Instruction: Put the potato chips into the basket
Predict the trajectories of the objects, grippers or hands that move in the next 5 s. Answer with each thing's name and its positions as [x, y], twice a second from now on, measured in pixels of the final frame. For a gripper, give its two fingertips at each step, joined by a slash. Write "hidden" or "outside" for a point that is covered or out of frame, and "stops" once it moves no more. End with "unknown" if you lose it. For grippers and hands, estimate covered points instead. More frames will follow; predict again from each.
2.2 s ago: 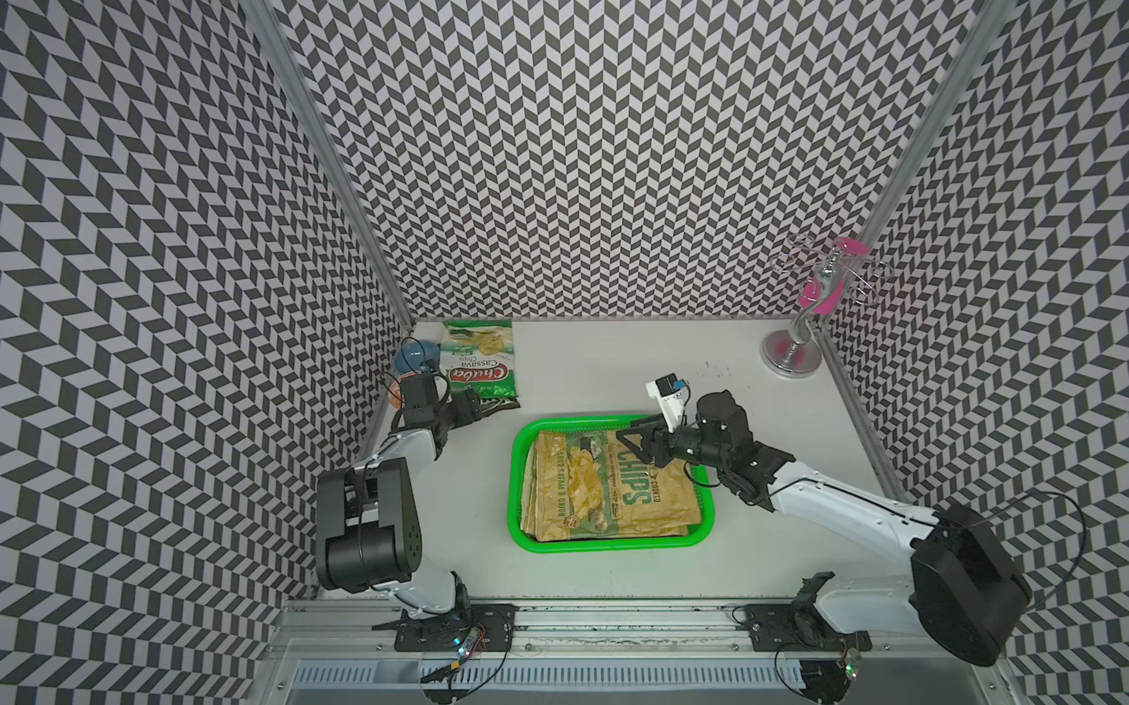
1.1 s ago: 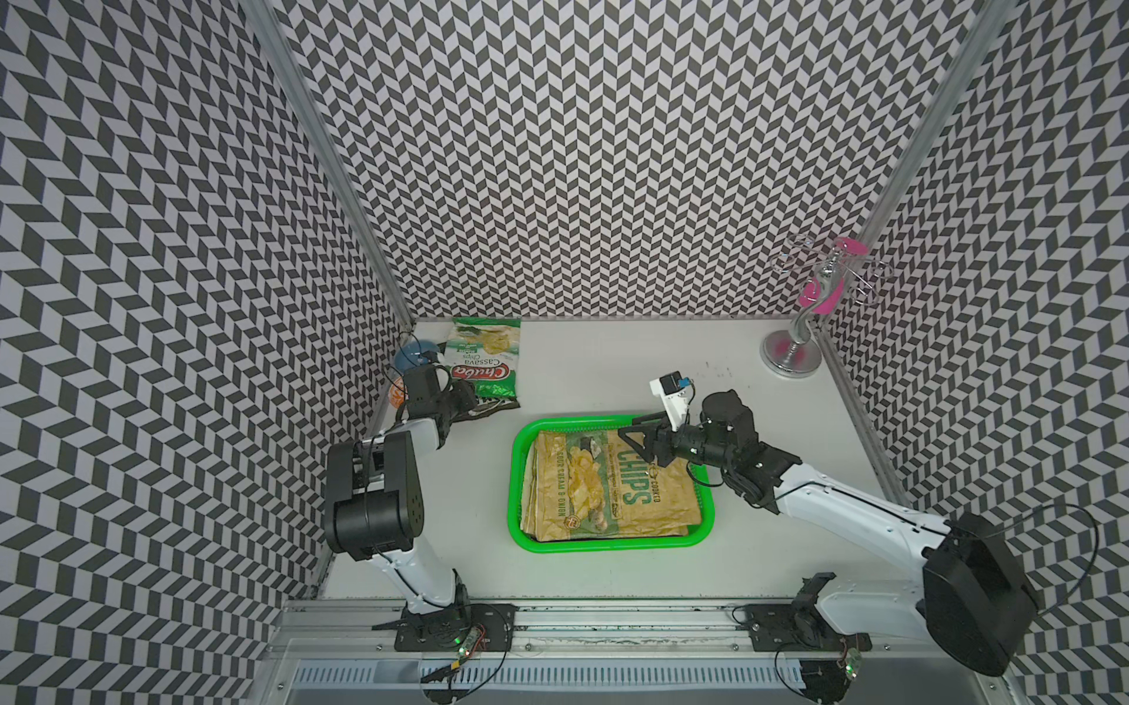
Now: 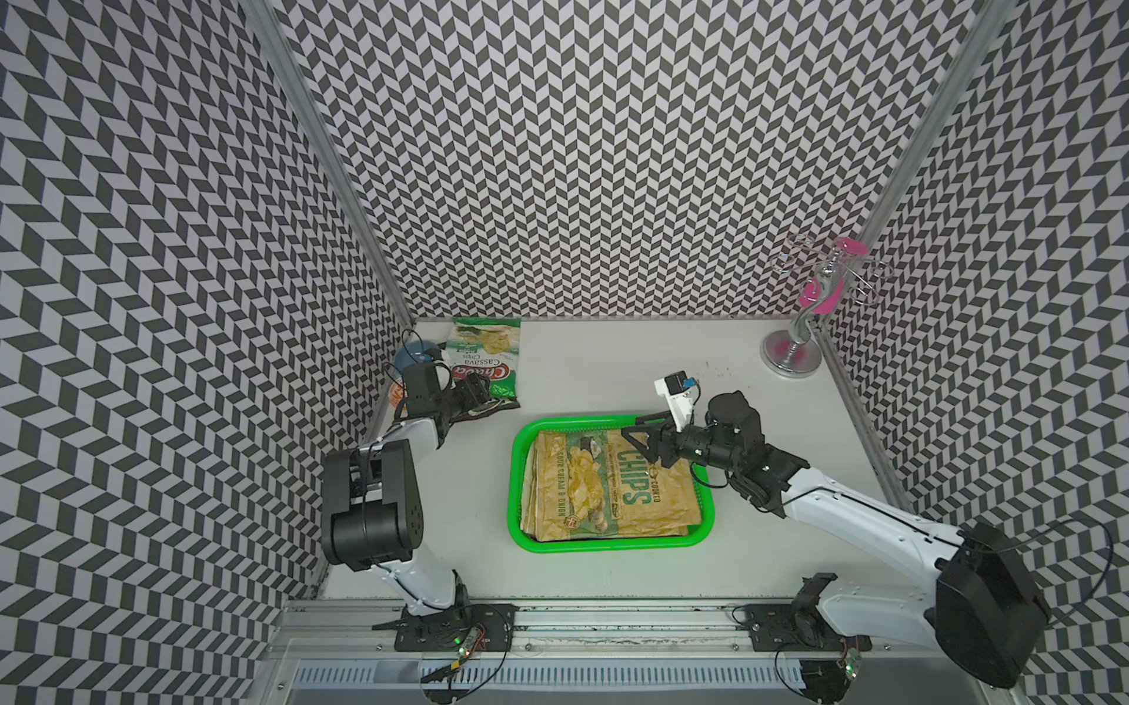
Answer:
green Chuba chips bag: [482, 360] [482, 360] [485, 358] [497, 354] [516, 350] [528, 345] [547, 324] [584, 342] [620, 422] [616, 458] [619, 479]
robot's left gripper: [462, 391]/[488, 380] [456, 400]/[482, 385] [456, 391]/[481, 375] [464, 381]/[486, 366] [482, 369]/[492, 362] [492, 362]/[493, 361] [503, 309]/[504, 310] [545, 333]/[545, 334] [577, 418]/[577, 419] [572, 453]/[572, 454] [568, 470]/[568, 471]
robot's right gripper: [622, 431]/[636, 421] [622, 431]/[636, 422] [622, 431]/[636, 422] [623, 431]/[636, 422] [626, 430]/[640, 420] [630, 429]/[644, 420] [643, 426]/[658, 417] [680, 407]/[697, 401] [712, 403]/[731, 399] stops

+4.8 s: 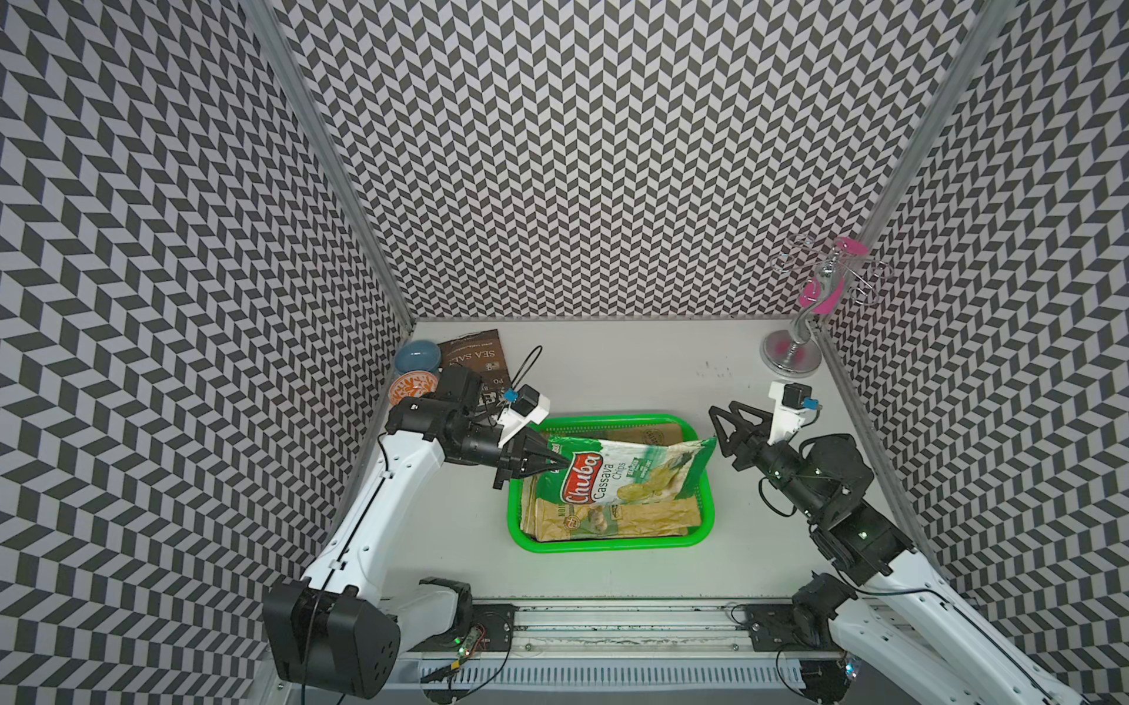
green Chuba chips bag: [621, 471] [616, 489] [613, 503] [614, 518] [612, 554] [612, 559] [612, 559] [612, 559] [612, 558] [615, 548] [619, 532]
robot's left gripper: [569, 462]/[569, 463] [567, 474]/[567, 475] [565, 471]/[565, 480] [541, 409]/[557, 445] [530, 381]/[554, 414] [569, 414]/[575, 470] [602, 512]/[583, 577] [611, 548]/[591, 610] [612, 537]/[594, 598] [616, 506]/[605, 567] [612, 472]/[608, 531]
robot's right gripper: [712, 408]/[731, 404] [711, 409]/[730, 406] [708, 411]/[727, 407] [700, 414]/[720, 409] [701, 398]/[724, 393] [688, 412]/[710, 405] [699, 405]/[723, 403] [703, 403]/[727, 403] [708, 398]/[732, 398] stops

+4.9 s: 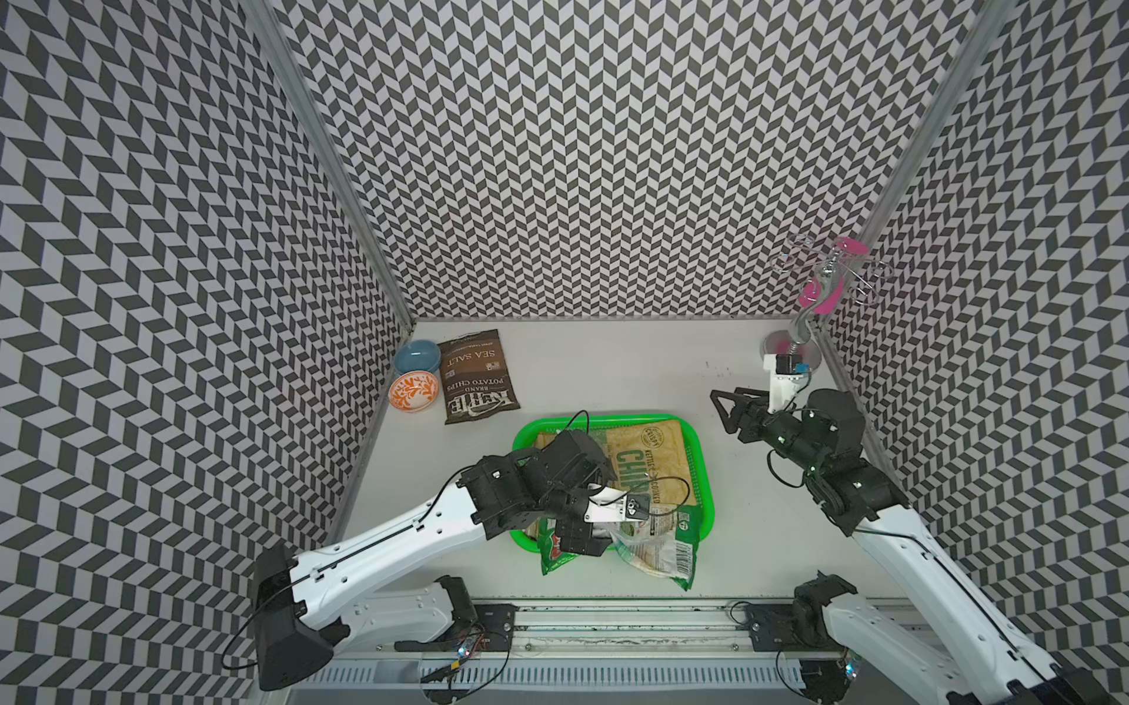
green Chuba chips bag: [619, 538] [618, 495] [620, 464] [621, 464] [620, 466] [614, 475] [610, 482] stops
robot's left gripper: [613, 478]/[608, 537] [594, 418]/[602, 471] [567, 338]/[595, 382] [564, 390]/[587, 428] [490, 393]/[529, 417] [480, 406]/[520, 424] [478, 405]/[520, 422] [466, 407]/[508, 420] [466, 407]/[508, 420] [465, 411]/[505, 426] [467, 414]/[502, 434]
robot's right gripper: [712, 393]/[735, 391] [715, 388]/[738, 386] [712, 390]/[734, 388] [655, 433]/[669, 429] [597, 451]/[613, 441] [580, 488]/[592, 472] [569, 472]/[581, 455] [551, 477]/[562, 461] [550, 499]/[558, 481] [584, 452]/[597, 431] [621, 478]/[636, 461]

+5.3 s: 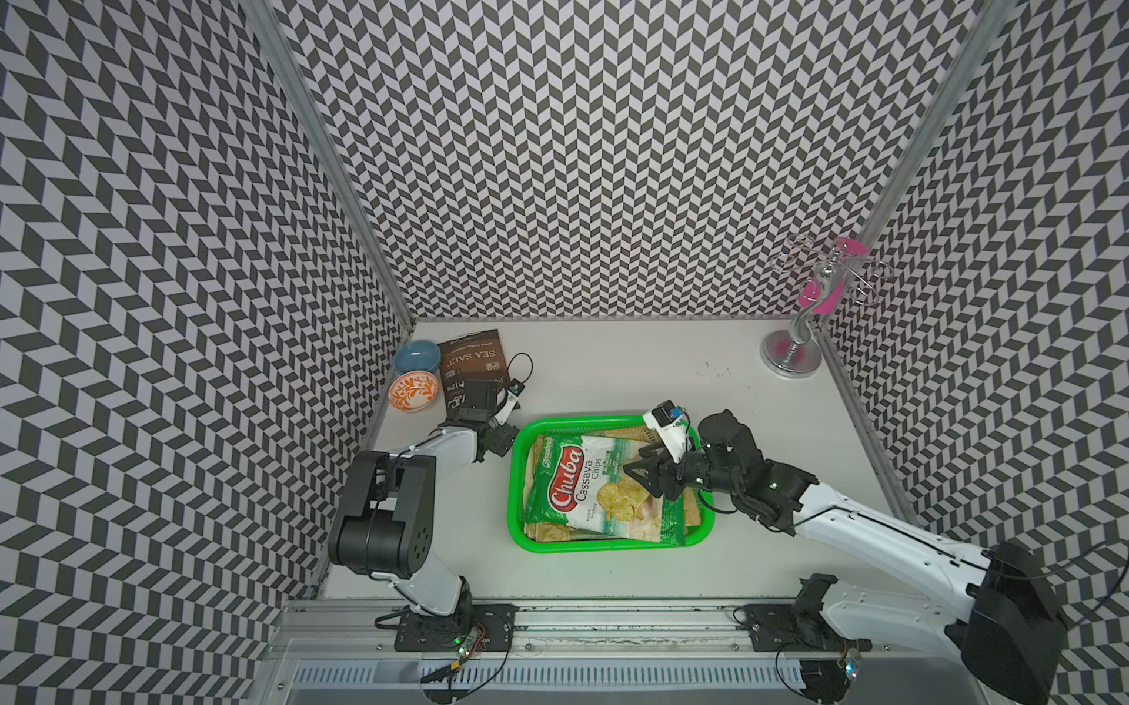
brown Kettle chips bag: [476, 375] [476, 373] [484, 367] [520, 360] [565, 363] [584, 375] [597, 393] [607, 419] [607, 425] [598, 441] [603, 462]
robot's left gripper: [474, 410]/[505, 433] [485, 402]/[498, 412] [499, 386]/[500, 387] [505, 347]/[506, 348] [528, 329]/[528, 329] [546, 331]/[547, 332] [550, 344]/[550, 345] [556, 418]/[556, 419] [550, 415]/[551, 415] [527, 400]/[549, 438] [529, 365]/[548, 410]
robot's right gripper: [624, 469]/[639, 454] [625, 467]/[640, 452] [633, 448]/[646, 437] [645, 433]/[653, 429] [635, 425]/[658, 408] [633, 429]/[654, 406] [637, 414]/[638, 413] [671, 404]/[672, 403] [664, 423]/[665, 422] [651, 434]/[654, 431] [648, 454]/[657, 441]

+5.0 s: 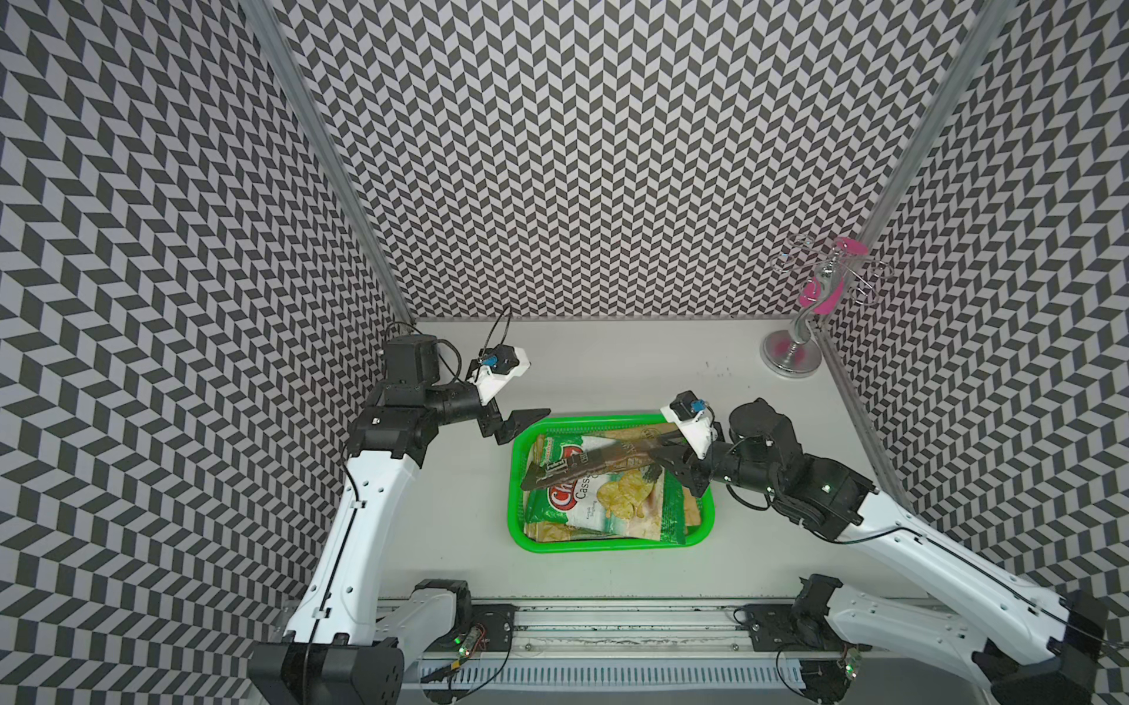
brown Kettle chips bag: [603, 462] [616, 501] [616, 501] [614, 499] [605, 490] stops
robot's left gripper: [529, 365]/[548, 410] [552, 423]/[566, 461] [540, 448]/[557, 484] [546, 447]/[563, 482] [538, 416]/[561, 449] [530, 384]/[560, 422] [488, 399]/[526, 419] [464, 403]/[506, 413] [459, 401]/[501, 410] [464, 411]/[505, 418] [467, 399]/[510, 406]
robot's right gripper: [648, 454]/[657, 441] [641, 461]/[656, 441] [651, 481]/[674, 467] [648, 485]/[669, 471] [647, 485]/[667, 471] [651, 452]/[679, 437] [646, 457]/[673, 433] [657, 451]/[690, 428] [666, 453]/[697, 427] [673, 453]/[709, 428] [679, 449]/[718, 430]

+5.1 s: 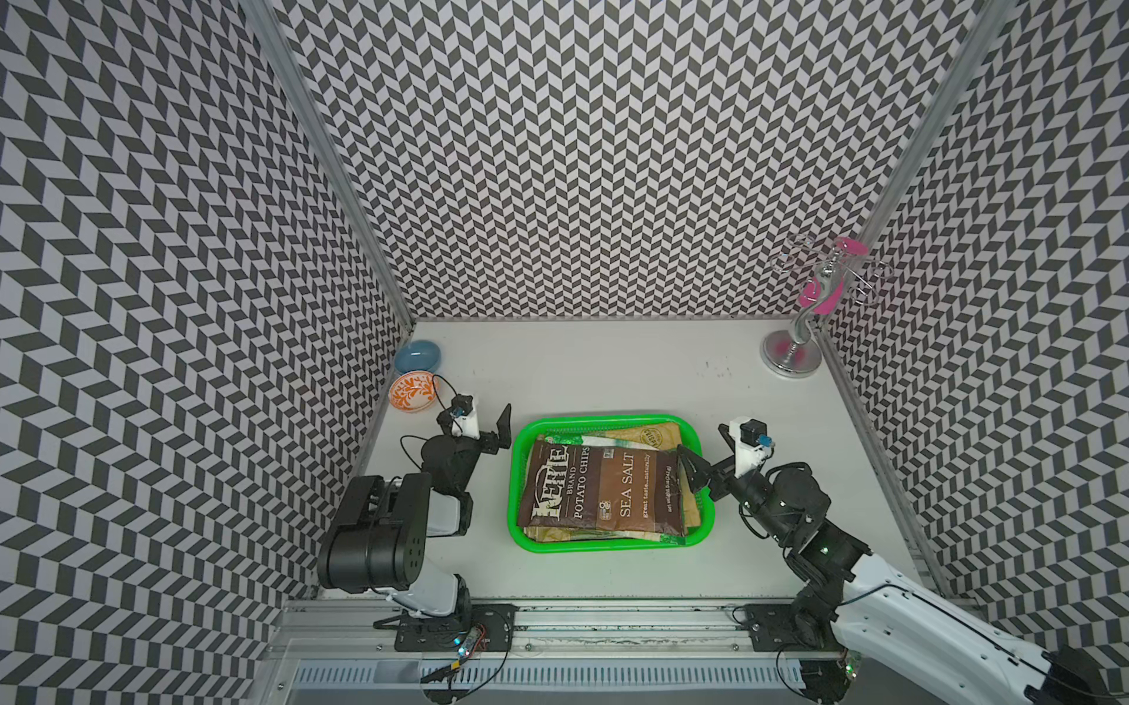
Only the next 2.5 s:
robot's right gripper: [679, 446]/[719, 428] [706, 409]/[751, 401] [703, 403]/[748, 398] [730, 404]/[777, 402] [738, 403]/[783, 402] [739, 401]/[784, 400]

